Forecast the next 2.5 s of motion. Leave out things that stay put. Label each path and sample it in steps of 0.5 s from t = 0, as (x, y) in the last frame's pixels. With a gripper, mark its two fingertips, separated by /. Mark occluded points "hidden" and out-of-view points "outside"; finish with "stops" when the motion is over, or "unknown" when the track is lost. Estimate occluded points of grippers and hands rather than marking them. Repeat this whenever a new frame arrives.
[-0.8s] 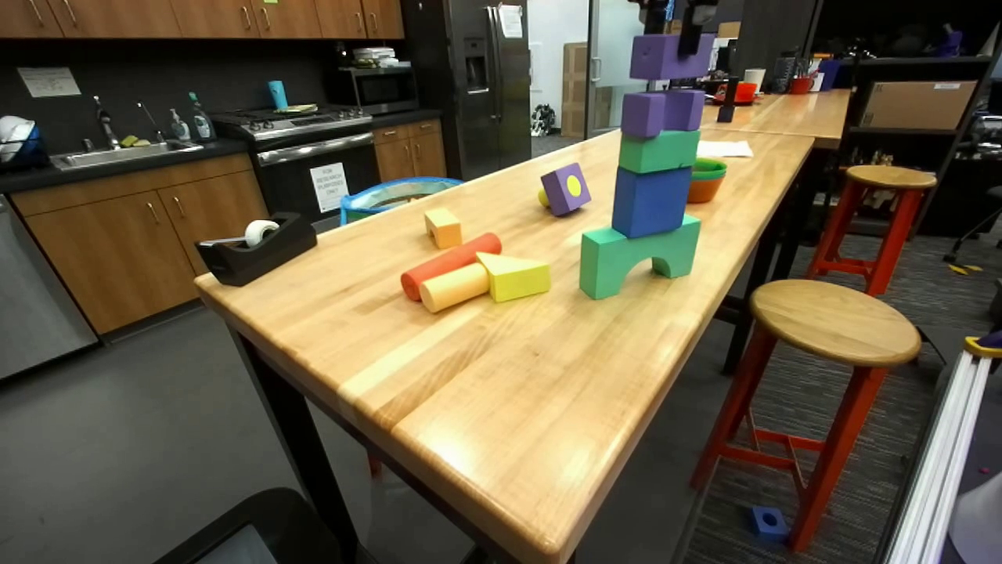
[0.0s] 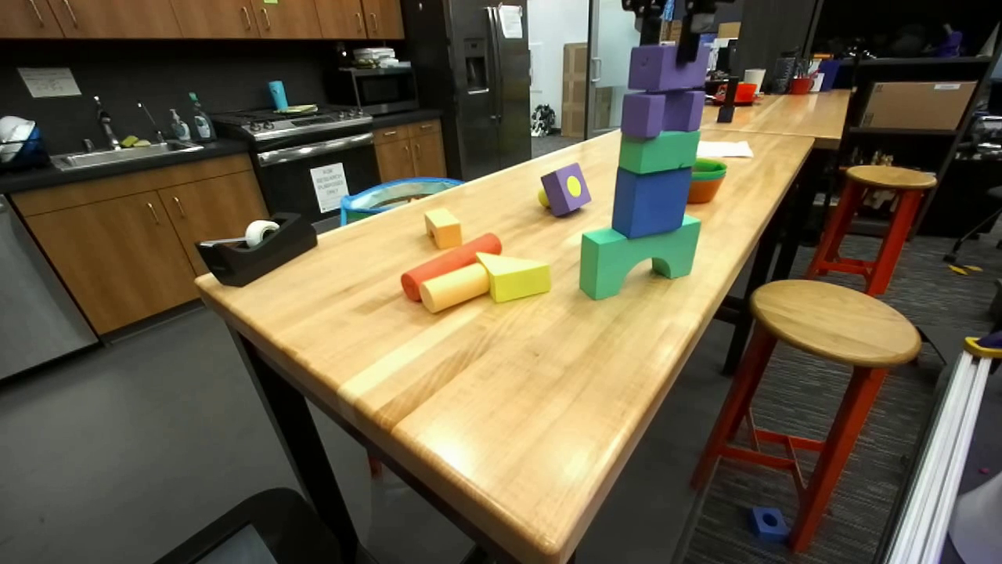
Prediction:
gripper: (648, 64)/(683, 65) (635, 53)/(706, 54) (642, 23)/(719, 24) outside outside (701, 14)/(697, 40)

